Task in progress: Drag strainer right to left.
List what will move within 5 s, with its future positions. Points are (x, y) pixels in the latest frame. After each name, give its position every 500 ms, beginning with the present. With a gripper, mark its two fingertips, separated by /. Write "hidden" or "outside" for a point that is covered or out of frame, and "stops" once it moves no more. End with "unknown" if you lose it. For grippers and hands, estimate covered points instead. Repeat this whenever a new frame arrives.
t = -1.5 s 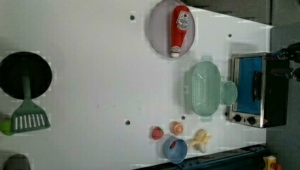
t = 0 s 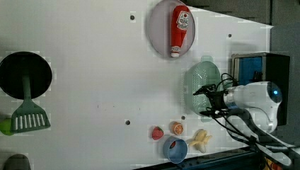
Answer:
green oval strainer: (203, 89) (202, 88) (199, 88) (191, 89) (182, 91) (166, 88) (150, 91) (139, 89) (130, 88) (121, 86) (119, 86)
black robot gripper: (193, 94)/(200, 113) (192, 87)/(196, 106) (189, 81)/(190, 101) (180, 83)/(183, 103) (169, 82)/(172, 104) (150, 80)/(152, 104) (133, 82)/(135, 106) (121, 78)/(122, 103) (111, 76)/(112, 102) (101, 75)/(103, 101) (110, 83)/(115, 108)

